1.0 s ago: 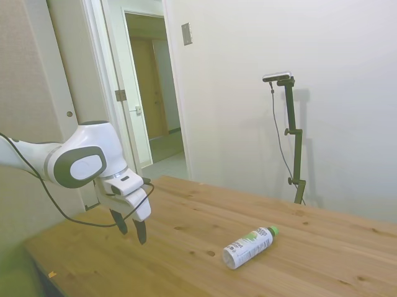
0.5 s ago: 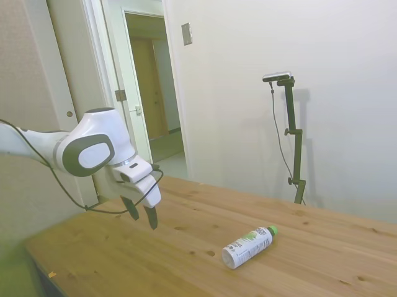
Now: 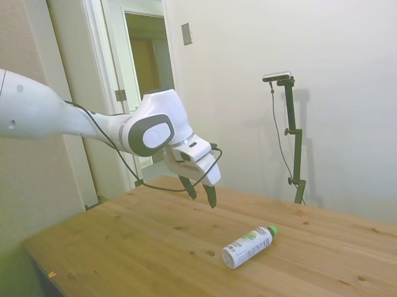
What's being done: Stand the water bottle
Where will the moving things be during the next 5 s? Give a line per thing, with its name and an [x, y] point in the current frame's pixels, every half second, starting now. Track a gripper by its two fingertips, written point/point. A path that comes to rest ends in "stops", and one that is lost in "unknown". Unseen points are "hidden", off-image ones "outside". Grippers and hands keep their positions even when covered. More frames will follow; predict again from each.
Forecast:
white water bottle with green cap: [249, 247] [249, 247] [249, 247] [249, 247] [249, 247] [249, 247] [246, 247] [244, 243] [237, 207] [244, 195] [237, 188]
gripper: [209, 208]/[191, 199] [237, 208]/[218, 200] [272, 220]/[252, 211] [280, 231]/[261, 221] [280, 238]/[262, 229] [280, 239]/[261, 230] [275, 238]/[264, 233] [271, 232]/[265, 229] [255, 187]/[251, 184] [252, 170]/[248, 168] [243, 166]/[239, 164]

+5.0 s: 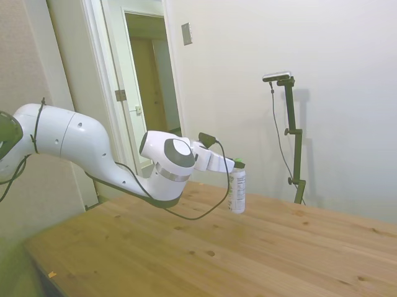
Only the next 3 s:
white water bottle with green cap: [237, 188] [235, 195] stops
gripper: [243, 166]/[239, 164] [237, 175]/[234, 173] [237, 175]/[234, 174] [238, 176]/[234, 174] [236, 165]/[225, 160] [224, 179]/[208, 173] [209, 194]/[193, 187]

